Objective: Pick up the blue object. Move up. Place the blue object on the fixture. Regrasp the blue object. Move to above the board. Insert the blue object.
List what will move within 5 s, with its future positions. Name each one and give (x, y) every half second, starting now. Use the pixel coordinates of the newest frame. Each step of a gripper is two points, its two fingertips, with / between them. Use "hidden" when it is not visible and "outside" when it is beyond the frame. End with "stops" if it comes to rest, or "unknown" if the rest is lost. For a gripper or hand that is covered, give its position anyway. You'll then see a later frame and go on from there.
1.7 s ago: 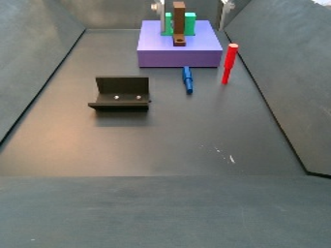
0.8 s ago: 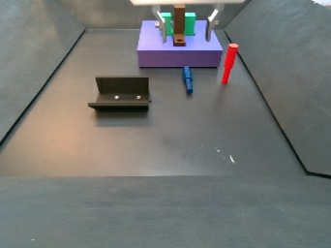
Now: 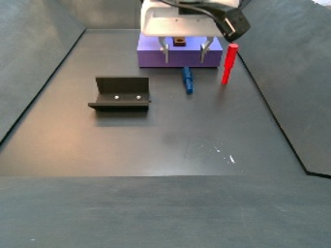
blue stepped peg: (188, 80) (188, 80) (188, 80) (188, 80) (188, 80) (186, 80) (185, 81) (186, 80) (187, 74) (183, 65) (174, 62)
gripper: (167, 59)/(198, 60) (168, 65)/(199, 66) (166, 69)/(196, 69) (166, 72)/(196, 72) (167, 73)/(197, 73) (176, 73)/(189, 73) (176, 73)/(189, 73) (176, 73)/(189, 73) (176, 70)/(190, 70) (175, 57)/(189, 57) (160, 55)/(175, 55)

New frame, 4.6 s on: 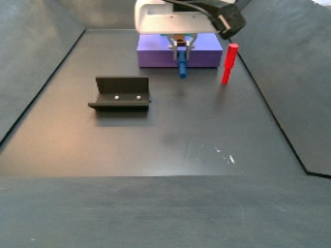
blue stepped peg: (182, 64) (172, 61) (161, 58) (153, 55) (141, 56) (130, 64) (122, 72) (118, 77) (119, 80) stops
gripper: (172, 57)/(186, 57) (158, 54)/(174, 55) (148, 48)/(164, 49) (144, 41)/(160, 42) (133, 45)/(150, 47) (120, 45)/(137, 47) (108, 54)/(126, 56) (110, 63)/(126, 65) (110, 66)/(126, 68) (99, 65)/(135, 68) (89, 50)/(128, 55)

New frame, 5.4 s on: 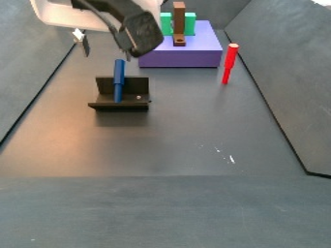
blue stepped peg: (119, 80) (119, 80) (119, 80) (119, 80) (119, 80) (119, 80) (119, 80) (119, 79) (119, 79) (120, 79) (119, 73)
gripper: (86, 52)/(125, 58) (84, 57)/(125, 59) (82, 55)/(124, 58) (86, 49)/(126, 52) (88, 50)/(127, 54) (96, 59)/(134, 62) (100, 65)/(137, 69) (109, 70)/(132, 72) (112, 68)/(128, 70) stops

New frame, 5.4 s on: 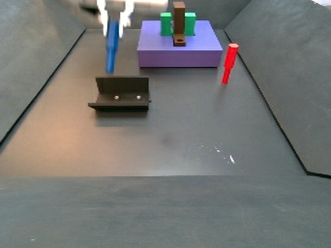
blue stepped peg: (112, 46) hidden hidden hidden hidden hidden hidden (178, 7) (178, 8) stops
gripper: (102, 32)/(121, 34) outside outside outside outside outside outside outside outside outside outside

